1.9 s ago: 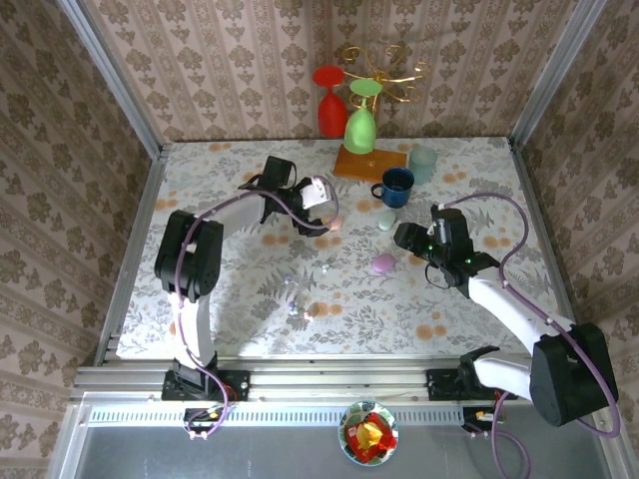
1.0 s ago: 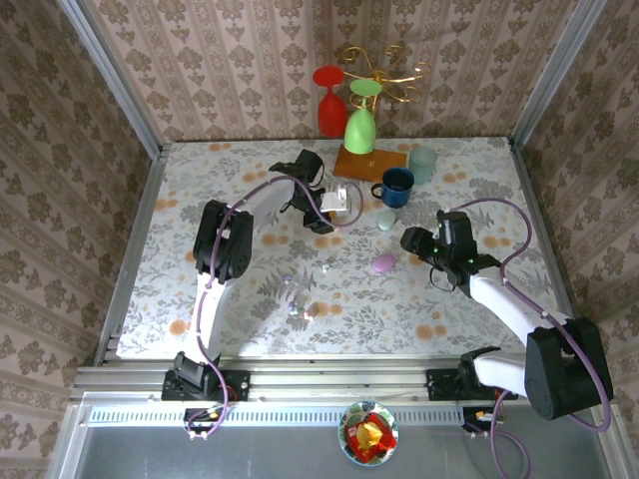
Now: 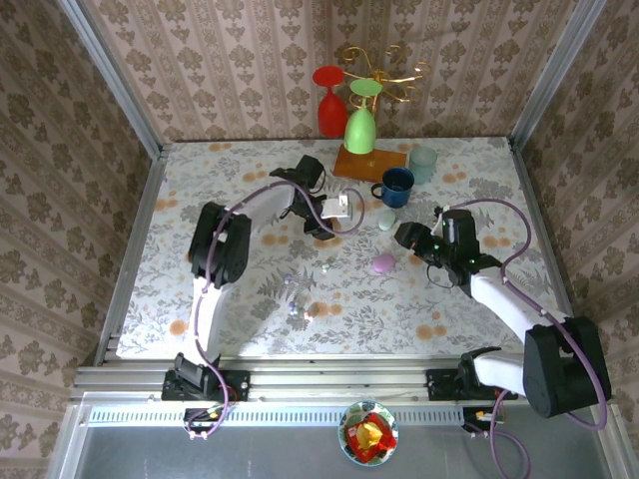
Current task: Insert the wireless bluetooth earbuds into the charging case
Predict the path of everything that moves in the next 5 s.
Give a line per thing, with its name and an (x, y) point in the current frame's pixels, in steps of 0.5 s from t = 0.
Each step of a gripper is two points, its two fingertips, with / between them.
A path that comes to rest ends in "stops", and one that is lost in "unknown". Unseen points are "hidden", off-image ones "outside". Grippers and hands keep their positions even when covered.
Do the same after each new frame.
pink charging case: (333, 221) (355, 221) (356, 219) (356, 218) (355, 217) (350, 217) (345, 217) (345, 218) (340, 229) stops
robot's left gripper: (335, 225)/(335, 235) (355, 219)/(354, 232) (360, 225)/(358, 237) (359, 220)/(357, 241) (337, 206)/(344, 236) (344, 200)/(346, 233) (350, 211)/(350, 230) (350, 215)/(350, 228) (344, 228)/(343, 240) (342, 231)/(341, 242) (339, 233)/(339, 245)
robot's right gripper: (398, 231)/(412, 241) (367, 226)/(378, 236) (358, 225)/(364, 231) (358, 226)/(361, 229) (364, 215)/(365, 219) (358, 214)/(357, 218) (357, 215)/(356, 219) (357, 212)/(354, 222) (343, 224)/(364, 210) (339, 242)/(363, 217) (350, 217)/(378, 198)

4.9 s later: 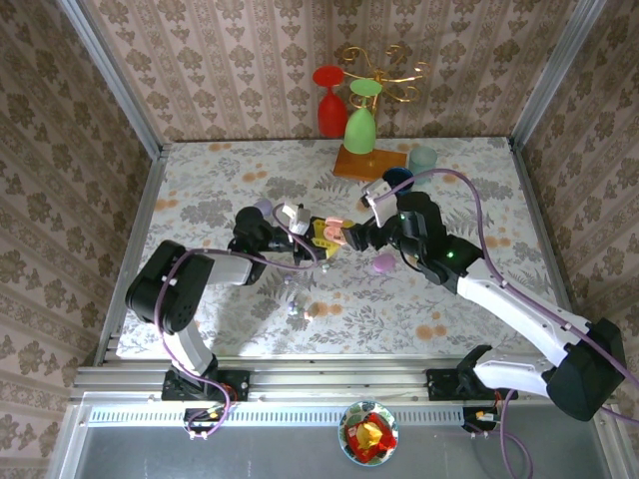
pink charging case: (337, 231) (326, 217) (290, 190) (279, 183) (277, 183) stops
pink earbud: (309, 316) (309, 316) (309, 316) (309, 316) hidden hidden hidden hidden (353, 305) hidden hidden
robot's left gripper: (339, 233)/(339, 244) (328, 220)/(329, 231) (292, 193)/(297, 203) (280, 186)/(286, 196) (278, 186)/(283, 196) stops
robot's right gripper: (346, 222)/(374, 200) (360, 219)/(388, 205) (352, 267)/(376, 264) (308, 303)/(327, 295) (300, 312)/(312, 305) (305, 315)/(312, 310) (330, 307)/(333, 304) (349, 303)/(357, 295) (342, 300)/(352, 290) (347, 304)/(355, 296) (351, 303)/(354, 300)

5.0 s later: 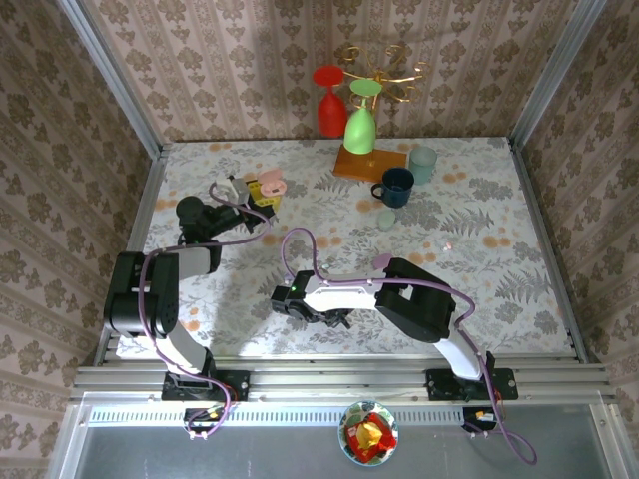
pink charging case: (272, 183) (292, 194) (307, 206) (320, 217) (332, 229) stops
robot's left gripper: (273, 186)/(279, 196) (289, 195)/(294, 205) (321, 215)/(324, 226) (335, 229)/(337, 241) stops
robot's right gripper: (351, 303)/(354, 300) (359, 273)/(364, 272) (340, 241)/(344, 242) (328, 230)/(332, 230) (328, 225)/(331, 226) (323, 226)/(331, 227) (330, 225)/(342, 226) (418, 240)/(429, 247) (448, 234)/(457, 243) (446, 236)/(453, 242) (444, 237)/(450, 244)

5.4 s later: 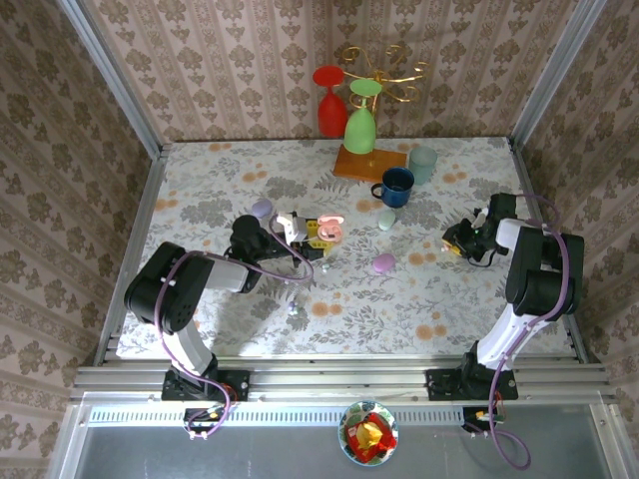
pink earbud: (445, 247) (441, 250) (425, 249) (387, 238) hidden hidden hidden hidden (333, 236) hidden hidden
robot's right gripper: (444, 239)/(450, 245) (443, 244)/(447, 247) (429, 245)/(432, 247) (387, 230)/(391, 230) (357, 221)/(362, 220) (337, 224)/(341, 222) (336, 225)/(340, 224) (329, 229)/(342, 224) (331, 216)/(343, 212) (328, 216)/(335, 214) (342, 213)/(358, 220)

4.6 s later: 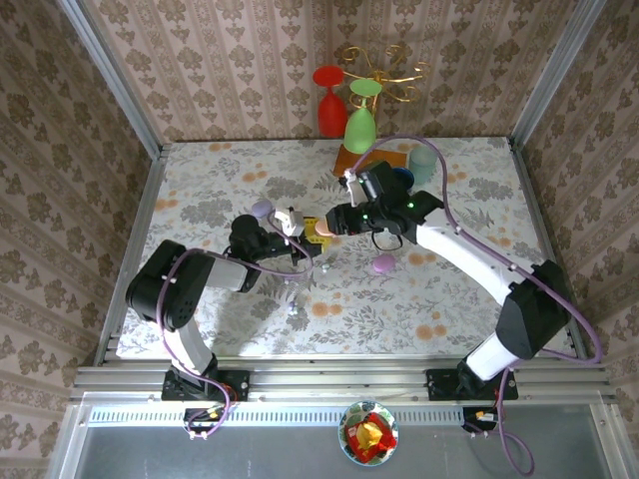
pink charging case: (326, 228) (330, 222) (334, 221) (383, 228) (419, 244) (437, 258) stops
robot's left gripper: (328, 227)/(331, 238) (332, 220)/(335, 230) (336, 219)/(340, 230) (334, 213)/(345, 243) (323, 215)/(338, 245) (294, 198)/(314, 225) (309, 197)/(331, 220) (348, 196)/(373, 212) (325, 207)/(352, 218) (302, 208)/(330, 216) (301, 209)/(329, 217)
robot's right gripper: (329, 222)/(341, 219) (338, 215)/(351, 224) (338, 216)/(340, 220) (377, 217)/(379, 222) (436, 243)/(439, 250) (440, 246)/(453, 263) (416, 227)/(438, 238) (428, 230)/(450, 242) (404, 222)/(428, 230) (377, 212)/(401, 215) (378, 217)/(398, 220)

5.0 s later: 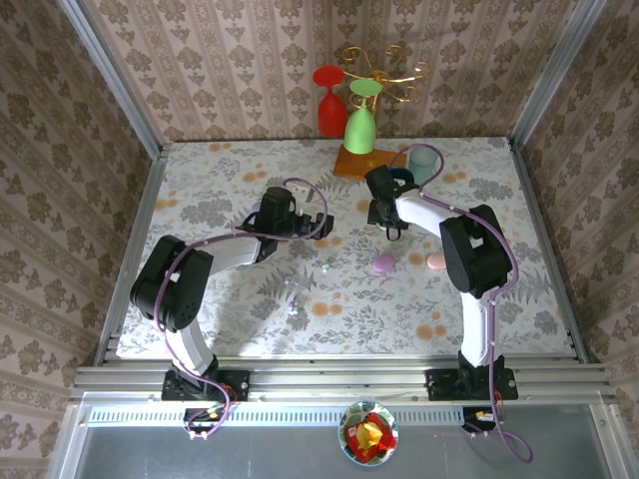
mint green charging case: (386, 220) hidden hidden hidden (345, 251) (331, 252) stops
robot's left gripper: (301, 209)/(329, 217) (301, 211)/(329, 220) (297, 211)/(324, 223) (311, 220)/(326, 247) (325, 239)/(327, 267) (331, 250)/(331, 272) (332, 254)/(331, 270) (334, 254)/(333, 268) (335, 253)/(333, 269) (335, 252)/(333, 269) (335, 254)/(334, 264)
robot's right gripper: (378, 217)/(398, 219) (379, 223)/(394, 225) (377, 231)/(388, 230) (362, 240)/(370, 234) (345, 268)/(347, 258) (333, 262)/(333, 250) (335, 266)/(335, 254) stops

